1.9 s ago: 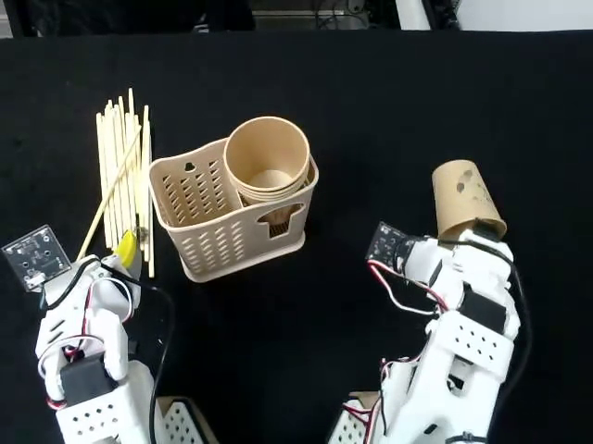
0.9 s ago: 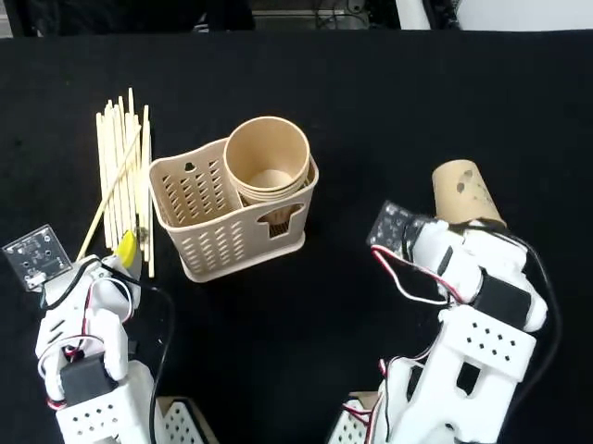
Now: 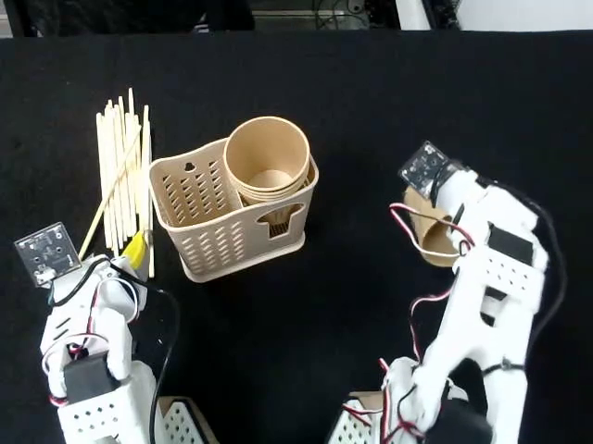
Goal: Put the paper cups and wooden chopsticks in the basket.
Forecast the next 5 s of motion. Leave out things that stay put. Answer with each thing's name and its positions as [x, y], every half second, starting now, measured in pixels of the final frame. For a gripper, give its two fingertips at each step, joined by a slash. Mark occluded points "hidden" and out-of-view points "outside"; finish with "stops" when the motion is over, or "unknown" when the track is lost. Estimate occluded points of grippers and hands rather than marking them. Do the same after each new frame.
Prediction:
brown paper cup: [435, 222] [416, 167] [342, 151] [275, 157] [272, 157] [243, 154] [253, 173] [264, 175] [263, 182] stops
stack of paper cups: [268, 172] [268, 172] [268, 172] [268, 172] [268, 172] [260, 188] [258, 191] [265, 187] [264, 191] stops
beige plastic basket: [233, 205] [233, 205] [233, 205] [233, 205] [233, 205] [224, 212] [222, 214] [228, 209] [228, 211] stops
left gripper: [135, 235]/[143, 231] [135, 235]/[143, 231] [135, 235]/[143, 231] [135, 235]/[143, 231] [135, 235]/[143, 231] [135, 235]/[143, 231] [135, 235]/[143, 231] [135, 235]/[143, 231] [135, 235]/[143, 231] [135, 235]/[143, 231] [109, 225]/[131, 223]
right gripper: [448, 228]/[458, 223] [441, 161]/[451, 156] [372, 135]/[384, 128] [306, 135]/[318, 128] [288, 123]/[300, 117] [262, 125]/[272, 118] [278, 148]/[288, 141] [278, 156]/[289, 149] [263, 164]/[276, 154] [269, 151]/[284, 142] [346, 161]/[360, 155]

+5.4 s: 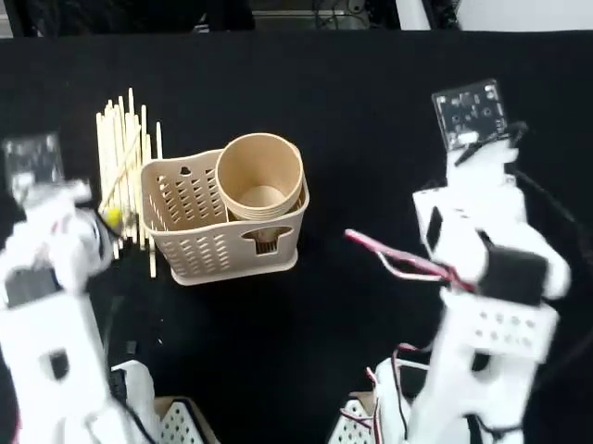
small bundle of wooden chopsticks: [113, 174] [112, 172] [109, 167] [92, 157] [74, 134] [70, 114] [73, 123] [70, 137] [63, 130] [53, 122] [83, 113]
wooden chopstick: [109, 193] [108, 189] [105, 180] [90, 167] [76, 139] [71, 116] [74, 129] [73, 145] [69, 139] [57, 128] [63, 173]
wooden chopstick: [111, 183] [109, 181] [105, 177] [90, 167] [74, 141] [70, 120] [73, 133] [67, 172] [57, 220] [53, 297] [55, 307]
wooden chopstick: [104, 180] [102, 180] [99, 180] [95, 181] [94, 181] stops
wooden chopstick: [120, 176] [118, 174] [112, 170] [95, 163] [82, 142] [81, 123] [84, 135] [80, 151] [72, 134] [56, 126] [72, 172]
wooden chopstick: [125, 170] [122, 169] [114, 167] [97, 164] [85, 146] [85, 128] [90, 142] [96, 183] [115, 225] [125, 235] [148, 263]
wooden chopstick: [116, 170] [114, 169] [109, 167] [93, 161] [77, 136] [72, 112] [73, 121] [71, 138] [67, 125] [54, 109] [93, 194]
wooden chopstick: [125, 161] [123, 160] [117, 159] [108, 158] [103, 157] [103, 157] [103, 157] [105, 157] [110, 156] stops
pair of wooden chopsticks: [128, 179] [124, 179] [115, 178] [97, 175] [83, 170] [92, 181] [111, 205] [110, 209] [108, 215] stops
left gripper: [74, 213]/[115, 211] [78, 178]/[118, 175] [94, 171]/[121, 169] [89, 161]/[106, 160] [74, 137]/[87, 136] [69, 115]/[82, 114] [71, 122]/[84, 120] [66, 135]/[79, 132] [61, 125]/[74, 121] [47, 114]/[62, 107] [78, 109]/[93, 101]
right gripper: [434, 190]/[447, 187] [414, 231]/[426, 228] [411, 239]/[422, 237] [410, 242]/[421, 241] stops

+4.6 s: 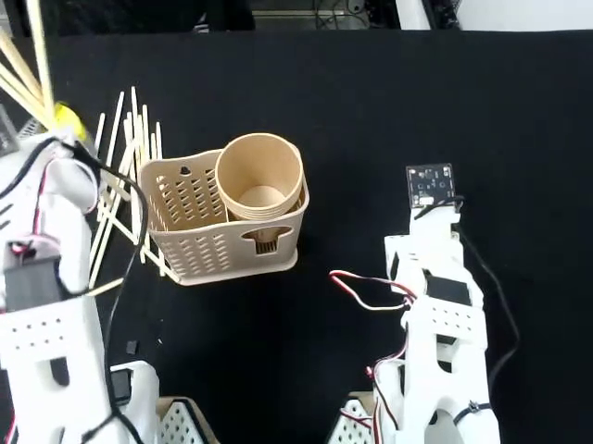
small bundle of wooden chopsticks: [51, 120] [91, 111] [132, 101] [148, 97] [165, 190] [166, 191] stops
wooden chopstick: [54, 125] [66, 185] [78, 246] [82, 270] [82, 270] [82, 270] [82, 270] [82, 271] [75, 264] [58, 198] [69, 160]
wooden chopstick: [52, 125] [77, 184] [103, 243] [113, 266] [113, 266] [113, 266] [113, 266] [112, 267] [112, 268] [119, 268] [122, 267]
wooden chopstick: [128, 235] [153, 270] [177, 305] [190, 305] stops
wooden chopstick: [51, 106] [103, 216] [156, 326] [207, 396] stops
left gripper: [44, 113]/[59, 105] [87, 107]/[102, 101] [129, 102]/[144, 97] [146, 102]/[161, 97] [131, 128]/[189, 119] [81, 185]/[131, 179] [36, 237]/[77, 228] [15, 258]/[39, 239] [18, 236]/[25, 230] [5, 140]/[8, 132] [14, 99]/[22, 90]

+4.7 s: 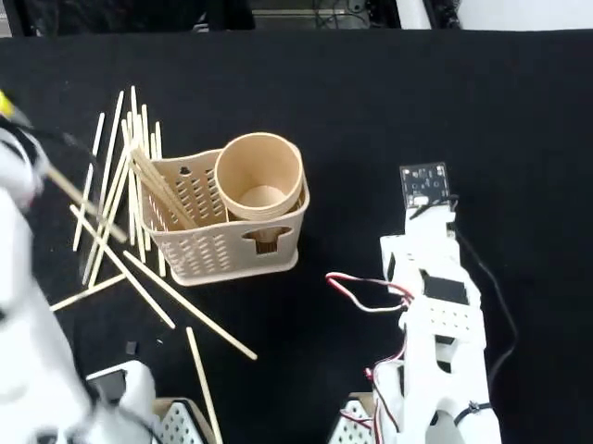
wooden chopstick: [51, 172] [82, 152] [115, 139] [151, 160] [157, 196] stops
wooden chopstick: [57, 307] [57, 307] [57, 307] [57, 307] [57, 307] [57, 307] [57, 307] [52, 342] [42, 268] [91, 184] [141, 155]
left gripper: [0, 102]/[2, 92] [23, 97]/[35, 89] [57, 95]/[77, 88] [103, 119]/[118, 111] [0, 217]/[11, 196] outside outside outside outside outside [66, 98]/[96, 86]

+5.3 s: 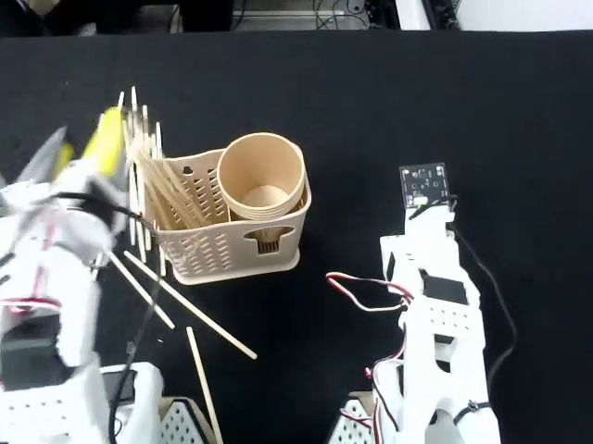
wooden chopstick: [89, 182] [88, 175] [70, 186] hidden hidden hidden [143, 117] [158, 155] [172, 187] stops
wooden chopstick: [122, 267] [121, 268] [119, 269] [114, 269] [110, 271] [107, 277] [106, 281] stops
wooden chopstick: [110, 156] [109, 145] [111, 143] [114, 148] stops
left gripper: [65, 128]/[117, 108] [58, 181]/[97, 169] [57, 213]/[78, 206] [50, 207]/[59, 202] [58, 183]/[68, 177] [104, 135]/[118, 129] [143, 130]/[171, 124] [116, 172]/[164, 157] [40, 194]/[89, 172] [24, 225]/[63, 212] [39, 238]/[61, 219]

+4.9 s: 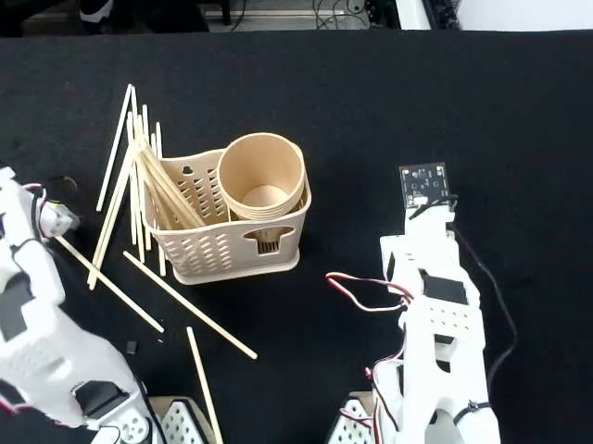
wooden chopstick: [106, 281] [106, 287] [103, 292] [98, 297] [91, 302] [63, 285] [36, 172] [137, 158] [169, 189] stops
pair of wooden chopsticks: [111, 216] [111, 216] [111, 216] [111, 216] [111, 216] [111, 216] [111, 216] [111, 216] hidden [111, 209] [110, 190]
left gripper: [39, 239]/[63, 217] [41, 234]/[52, 226] [37, 241]/[50, 232] [38, 257]/[57, 245] [37, 268]/[58, 255] [22, 238]/[29, 231] [17, 137]/[21, 129] [72, 112]/[104, 98] [72, 168]/[125, 148] [69, 218]/[113, 213] [91, 254]/[120, 259]

